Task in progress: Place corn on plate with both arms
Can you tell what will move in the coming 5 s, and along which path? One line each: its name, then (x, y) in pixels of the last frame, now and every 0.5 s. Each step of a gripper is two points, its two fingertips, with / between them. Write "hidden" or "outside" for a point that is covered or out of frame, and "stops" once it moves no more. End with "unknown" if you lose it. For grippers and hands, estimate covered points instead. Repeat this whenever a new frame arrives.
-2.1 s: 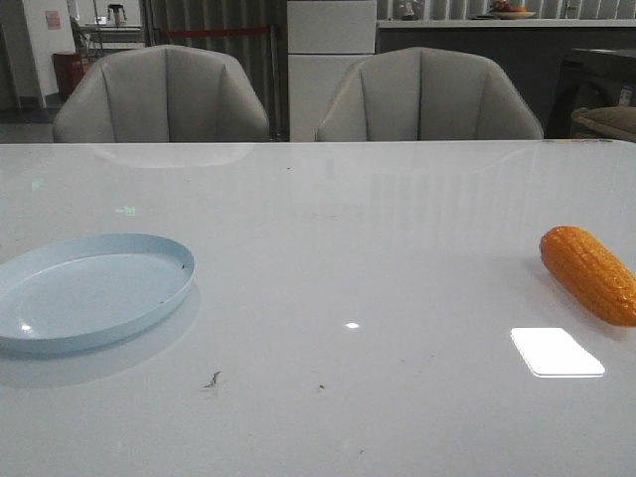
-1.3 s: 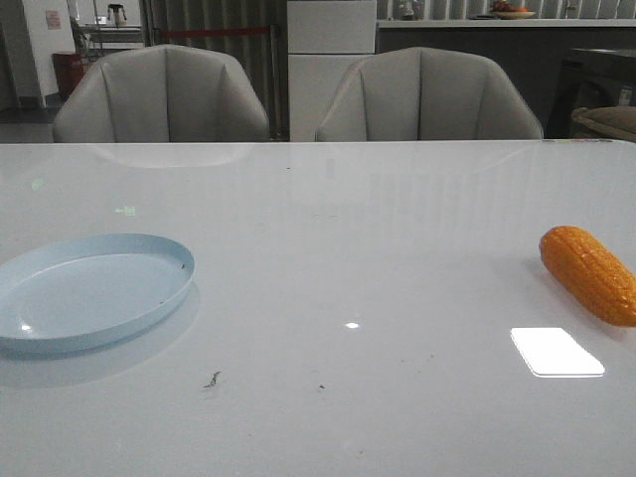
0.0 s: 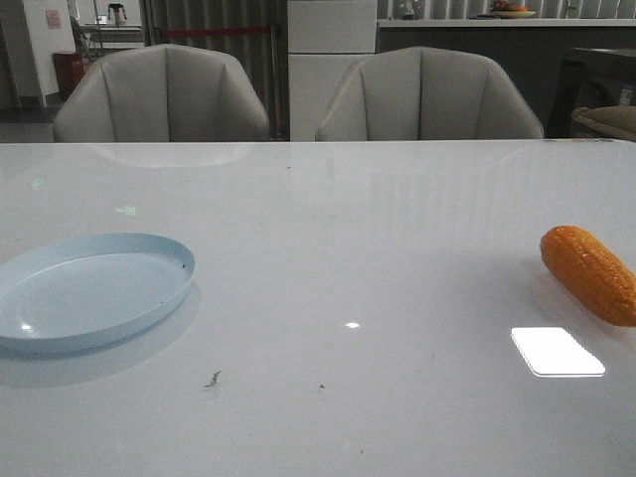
light blue plate: (81, 292) (81, 292) (81, 292) (81, 292) (81, 292) (80, 292) (120, 221) (208, 106) (314, 162) (343, 279) (341, 302)
robot's left gripper: outside outside outside outside outside/(2, 303) outside/(5, 313) (11, 235)/(24, 232) (124, 120)/(134, 113) (222, 155)/(234, 151) (257, 276)/(268, 274) (246, 305)/(270, 303)

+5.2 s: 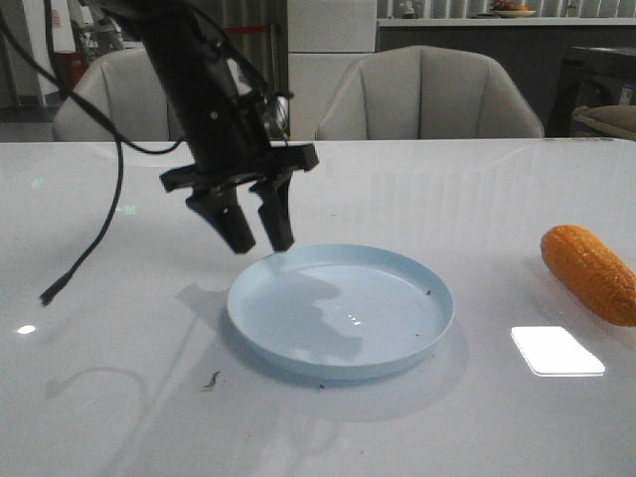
orange corn cob: (594, 276) (594, 276) (594, 276) (594, 276) (594, 276) (595, 278) (565, 247) (444, 226) (365, 275) (351, 303) (350, 303)
robot's left gripper: (258, 256)/(292, 253) (213, 4)/outside outside outside outside outside outside outside stops
robot's right gripper: outside outside outside outside (550, 188)/(611, 190) (537, 260)/(595, 259) (533, 266)/(582, 268) (375, 215)/(418, 210) (296, 291)/(341, 278) (300, 291)/(354, 269) outside

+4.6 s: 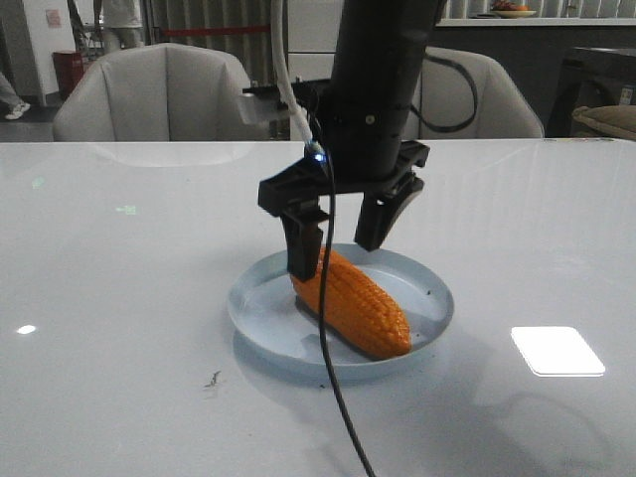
robot's right gripper: (299, 278)/(353, 257) outside outside outside outside outside outside outside outside outside outside

